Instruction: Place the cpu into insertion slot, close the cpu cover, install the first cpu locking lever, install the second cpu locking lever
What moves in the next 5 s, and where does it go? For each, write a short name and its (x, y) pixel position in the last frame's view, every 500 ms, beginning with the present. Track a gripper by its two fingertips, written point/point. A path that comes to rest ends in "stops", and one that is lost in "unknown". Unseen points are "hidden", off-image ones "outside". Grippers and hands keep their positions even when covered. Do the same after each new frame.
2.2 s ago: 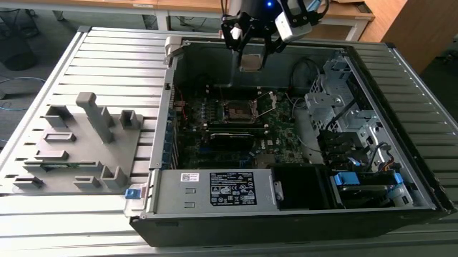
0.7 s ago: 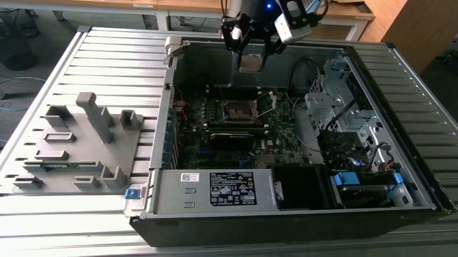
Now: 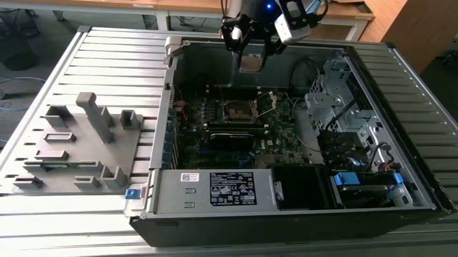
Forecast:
square CPU chip: (250, 65) (250, 65) (250, 65) (250, 66) (250, 66) (250, 66) (249, 68) (249, 69) (249, 71) stops
gripper: (259, 67)/(240, 67) (259, 68)/(240, 67) (259, 68)/(240, 68) (259, 68)/(240, 68) (259, 69)/(240, 69) (259, 69)/(240, 69) (259, 70)/(240, 70) (259, 70)/(240, 70) (259, 72)/(240, 72) (258, 75)/(239, 74) (258, 77)/(239, 76)

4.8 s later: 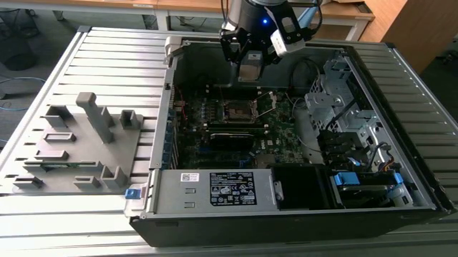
square CPU chip: (248, 74) (248, 76) (248, 76) (248, 76) (248, 77) (248, 77) (248, 77) (248, 78) (247, 80) (247, 82) (247, 85)
gripper: (258, 76)/(239, 76) (258, 78)/(239, 78) (258, 79)/(239, 79) (258, 79)/(239, 79) (258, 79)/(239, 79) (258, 79)/(239, 79) (258, 79)/(239, 79) (257, 80)/(239, 80) (257, 82)/(238, 82) (257, 83)/(238, 83) (257, 86)/(238, 86)

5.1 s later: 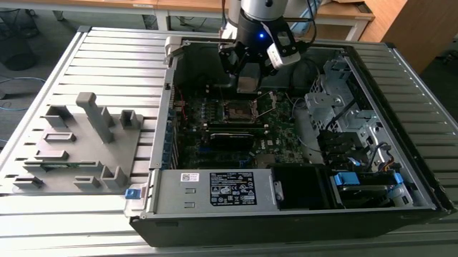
square CPU chip: (247, 85) (247, 86) (246, 87) (246, 88) (246, 89) (246, 89) (246, 92) (245, 94) stops
gripper: (257, 86)/(238, 86) (256, 89)/(238, 89) (256, 90)/(238, 90) (256, 90)/(238, 90) (256, 90)/(238, 90) (256, 90)/(238, 90) (256, 93)/(238, 93) (255, 95)/(237, 95) stops

